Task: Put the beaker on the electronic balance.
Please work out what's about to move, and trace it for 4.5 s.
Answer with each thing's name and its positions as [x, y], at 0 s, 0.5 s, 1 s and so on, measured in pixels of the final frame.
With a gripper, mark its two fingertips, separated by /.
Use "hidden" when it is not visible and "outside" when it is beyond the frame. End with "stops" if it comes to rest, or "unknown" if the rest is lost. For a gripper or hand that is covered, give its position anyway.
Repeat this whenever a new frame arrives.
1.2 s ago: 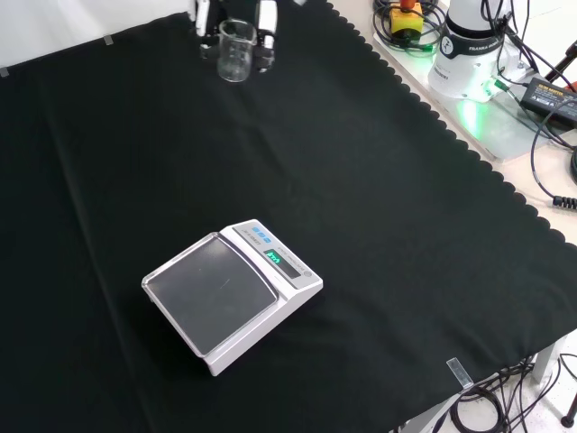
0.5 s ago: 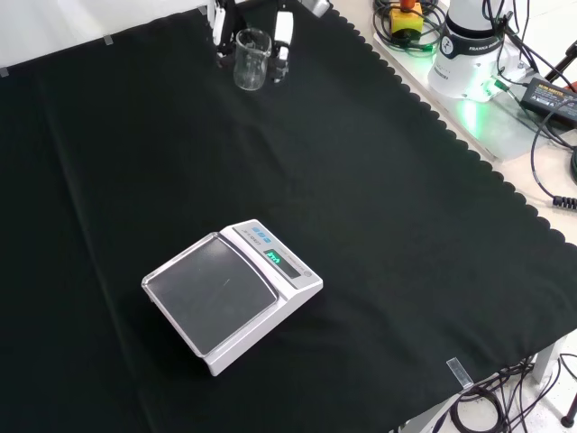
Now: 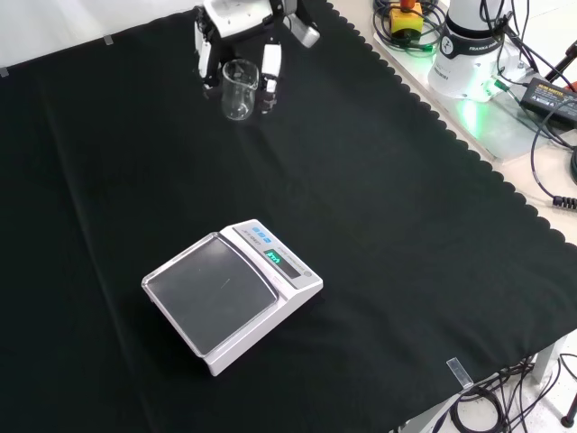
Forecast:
clear glass beaker: [239, 89] [216, 137] [194, 216] [200, 272] [215, 290] [207, 290] [205, 290] [202, 287] [189, 290] [179, 300]
robot gripper: [212, 93]/[266, 106] [188, 144]/[246, 152] [164, 224]/[225, 226] [175, 287]/[232, 281] [190, 305]/[246, 298] [180, 303]/[237, 297] [178, 302]/[235, 298] [175, 301]/[232, 298] [137, 294]/[216, 297] [87, 287]/[198, 297]

